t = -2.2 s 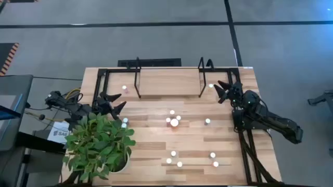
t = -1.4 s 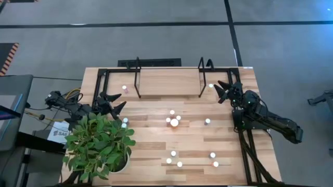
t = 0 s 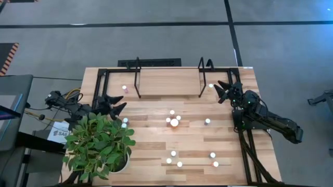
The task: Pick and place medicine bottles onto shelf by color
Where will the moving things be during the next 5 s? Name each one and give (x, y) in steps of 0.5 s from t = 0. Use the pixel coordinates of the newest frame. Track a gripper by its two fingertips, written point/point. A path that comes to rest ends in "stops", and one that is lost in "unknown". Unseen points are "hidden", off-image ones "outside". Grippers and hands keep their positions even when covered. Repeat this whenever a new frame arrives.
robot's left gripper: (124, 97)/(127, 103) (117, 88)/(121, 92) (116, 78)/(122, 81) (124, 71)/(133, 73) (136, 69)/(145, 73) (131, 73)/(140, 73) (122, 86)/(129, 80) (120, 85)/(126, 78) (122, 91)/(127, 84) (124, 92)/(127, 84) (121, 88)/(123, 81)

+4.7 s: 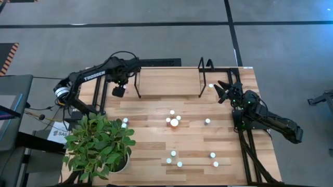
pink medicine bottle with white cap: (125, 89) (125, 89) (125, 89) (125, 89) (124, 89) (123, 89) (122, 89) (130, 100) (138, 112) (146, 117) (151, 114)
robot's left gripper: (122, 89)/(124, 81) (123, 90)/(125, 82) (124, 93)/(126, 85) (123, 92)/(125, 85) (124, 90)/(125, 86) (125, 90)/(126, 87) (121, 90)/(123, 87) (120, 101)/(122, 98) (136, 111)/(139, 108) (146, 119)/(149, 117) (149, 117)/(153, 115)

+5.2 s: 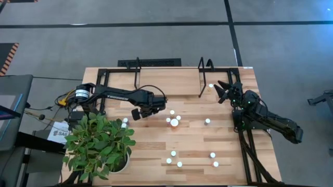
robot's left gripper: (150, 113)/(154, 112) (152, 112)/(156, 111) (153, 113)/(156, 111) (153, 113)/(156, 112) (152, 113)/(155, 112) (150, 112)/(157, 111) (146, 111)/(159, 110) (147, 115)/(159, 113) (148, 115)/(160, 113) (147, 114)/(160, 112) (145, 116)/(158, 114)

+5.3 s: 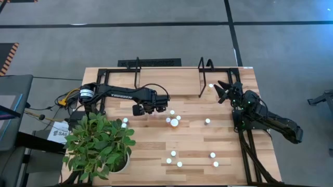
pink medicine bottle with white cap: (155, 113) (155, 113) (155, 113) (155, 113) (155, 113) (154, 109) (154, 98) (153, 88) (156, 84) (156, 77) (155, 75)
robot's left gripper: (145, 113)/(158, 111) (148, 112)/(159, 110) (150, 113)/(157, 110) (150, 116)/(156, 113) (152, 115)/(155, 113) (155, 115)/(158, 113) (155, 99)/(159, 98) (150, 87)/(154, 87) (155, 83)/(159, 83) (154, 77)/(158, 77) (154, 74)/(158, 74)

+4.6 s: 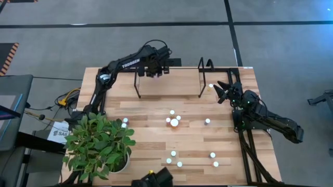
robot's left gripper: (154, 76)/(157, 76) (154, 75)/(158, 75) (154, 75)/(157, 74) (153, 73)/(156, 72) (152, 71)/(155, 70) (152, 71)/(155, 70) (152, 72)/(156, 72) (152, 75)/(160, 74) (154, 82)/(164, 81) (159, 91)/(169, 89) (148, 93)/(160, 92)

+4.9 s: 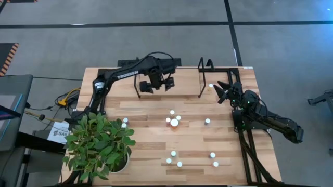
robot's left gripper: (152, 93)/(164, 91) (136, 102)/(145, 104) (124, 117)/(132, 116) (123, 119)/(131, 118) (120, 118)/(134, 117) (120, 120)/(133, 118) (122, 121)/(132, 119) (124, 120)/(130, 119) (126, 121)/(129, 121) (128, 122)/(131, 121) (130, 119)/(133, 119)

